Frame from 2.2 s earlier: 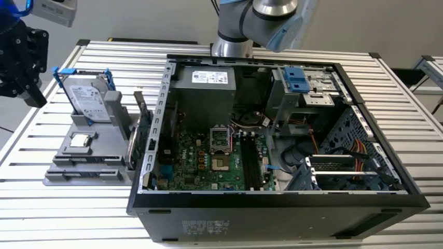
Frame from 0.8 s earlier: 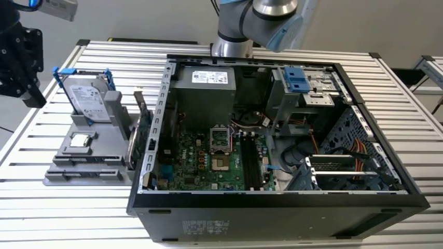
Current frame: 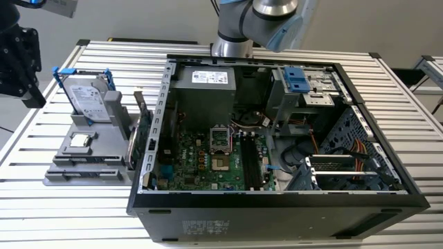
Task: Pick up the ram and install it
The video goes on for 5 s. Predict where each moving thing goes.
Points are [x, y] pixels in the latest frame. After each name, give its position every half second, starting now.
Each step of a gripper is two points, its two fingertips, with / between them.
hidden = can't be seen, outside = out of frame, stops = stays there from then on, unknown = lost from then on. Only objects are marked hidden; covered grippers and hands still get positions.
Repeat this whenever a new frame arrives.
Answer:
gripper: [37, 105]/[37, 105] [37, 105]/[37, 105] [37, 105]/[37, 105] [37, 105]/[37, 105] [43, 80]/[21, 121] [42, 80]/[21, 121] [43, 80]/[21, 121] [43, 80]/[22, 121] [46, 81]/[23, 121] [49, 82]/[24, 123] [51, 84]/[26, 124]

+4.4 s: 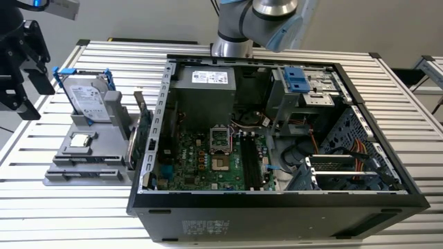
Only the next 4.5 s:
gripper: [48, 82]/[24, 122] [51, 83]/[25, 123] [52, 85]/[27, 125] [53, 86]/[28, 126] [54, 87]/[29, 127] [55, 88]/[31, 128] [57, 90]/[32, 129] [58, 91]/[34, 131] stops

